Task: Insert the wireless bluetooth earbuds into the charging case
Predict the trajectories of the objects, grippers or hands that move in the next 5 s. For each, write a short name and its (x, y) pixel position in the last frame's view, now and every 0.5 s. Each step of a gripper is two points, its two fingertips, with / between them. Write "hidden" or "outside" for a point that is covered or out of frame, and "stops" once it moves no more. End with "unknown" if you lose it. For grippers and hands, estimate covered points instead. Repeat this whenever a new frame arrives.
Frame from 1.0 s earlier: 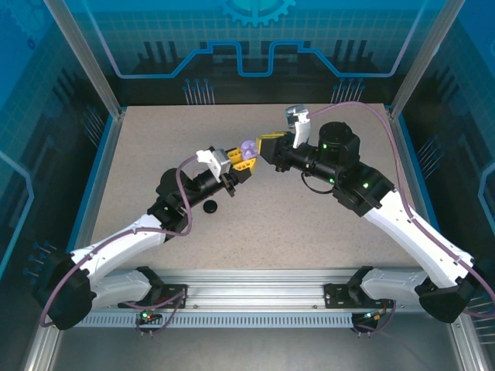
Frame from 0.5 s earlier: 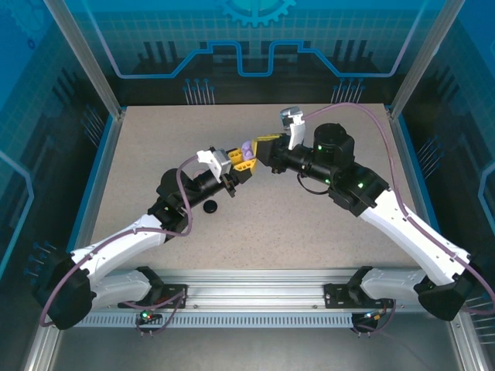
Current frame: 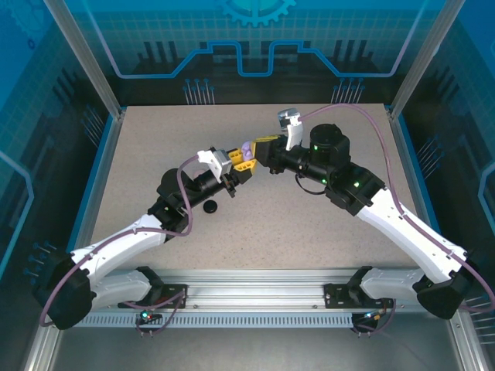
purple earbud charging case: (249, 151) (249, 151) (252, 152) (256, 155) (261, 158) (265, 161) (265, 161) (267, 164) (271, 173) (276, 177) (278, 177)
robot's left gripper: (252, 154)/(255, 159) (252, 154)/(255, 159) (252, 154)/(256, 159) (255, 158)/(258, 163) (262, 163)/(265, 168) (266, 165)/(269, 170) (265, 161)/(268, 167) (265, 164)/(269, 168) (270, 176)/(273, 178) (277, 178)/(280, 181) (278, 180)/(281, 183)
robot's right gripper: (253, 144)/(257, 142) (252, 147)/(258, 144) (258, 144)/(274, 138) (268, 124)/(278, 122) (260, 134)/(263, 133) (264, 147)/(266, 146) (276, 147)/(281, 147) (305, 166)/(315, 168) (306, 175)/(317, 177) (286, 153)/(296, 154) (272, 163)/(282, 163)

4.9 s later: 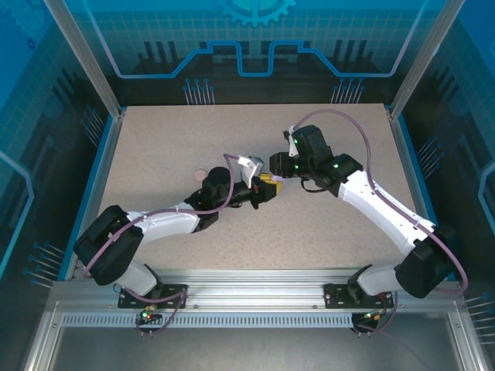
robot's left gripper: (278, 180)/(280, 183) (279, 178)/(282, 180) (283, 186)/(286, 186) (271, 189)/(274, 187) (269, 186)/(278, 181) (245, 177)/(264, 169) (209, 155)/(235, 154) (157, 165)/(186, 165) (161, 181)/(188, 181) (161, 170)/(186, 170) (163, 172)/(188, 172)
robot's right gripper: (273, 163)/(282, 163) (297, 151)/(311, 154) (321, 174)/(335, 181) (324, 175)/(339, 182) (326, 175)/(340, 182) (329, 175)/(344, 183) (337, 166)/(364, 177) (344, 175)/(372, 181) (329, 177)/(356, 177) (322, 175)/(348, 173) (322, 174)/(348, 172)

